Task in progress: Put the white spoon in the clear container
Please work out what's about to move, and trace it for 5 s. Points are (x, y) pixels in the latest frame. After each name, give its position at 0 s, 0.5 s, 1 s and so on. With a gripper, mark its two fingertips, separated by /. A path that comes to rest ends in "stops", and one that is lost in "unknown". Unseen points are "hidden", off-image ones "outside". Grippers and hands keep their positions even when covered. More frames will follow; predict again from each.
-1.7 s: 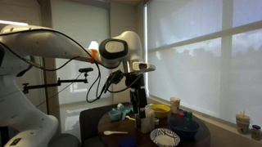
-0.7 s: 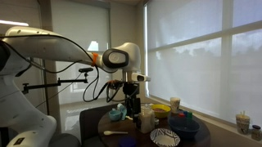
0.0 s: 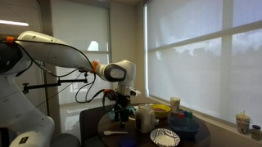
white spoon: (115, 133) (115, 133) (115, 133) (115, 133) (115, 133) (115, 133) (115, 133) (115, 132) (115, 131) (116, 126) (117, 120)
gripper: (122, 128)/(116, 121) (122, 128)/(117, 121) (120, 130)/(118, 122) (120, 131)/(118, 123) (120, 132)/(118, 123) (120, 133)/(119, 125) (121, 134)/(122, 126) (122, 135)/(123, 129) (123, 132)/(123, 130) (124, 128)/(125, 127) (126, 121)/(126, 120)

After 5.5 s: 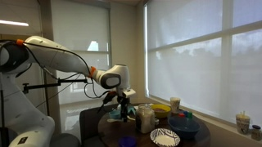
white spoon: (117, 120) (125, 112) (133, 104) (134, 103) (139, 99) (145, 98) (150, 101) (150, 104) (149, 106) (147, 108) (146, 109)
gripper: (126, 122)/(126, 121) (133, 113)/(133, 112) (142, 102)/(142, 101) (143, 102)/(143, 101) (148, 95)/(148, 94) (153, 94)/(153, 94) (157, 97)/(157, 96) (158, 97)/(157, 96) (156, 100)/(156, 99) (154, 102)/(154, 101) (155, 103)/(153, 100)

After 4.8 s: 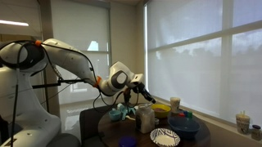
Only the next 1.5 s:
gripper: (154, 102)/(154, 101) (155, 102)/(153, 97) (150, 98)/(148, 92) (145, 94)/(145, 87)

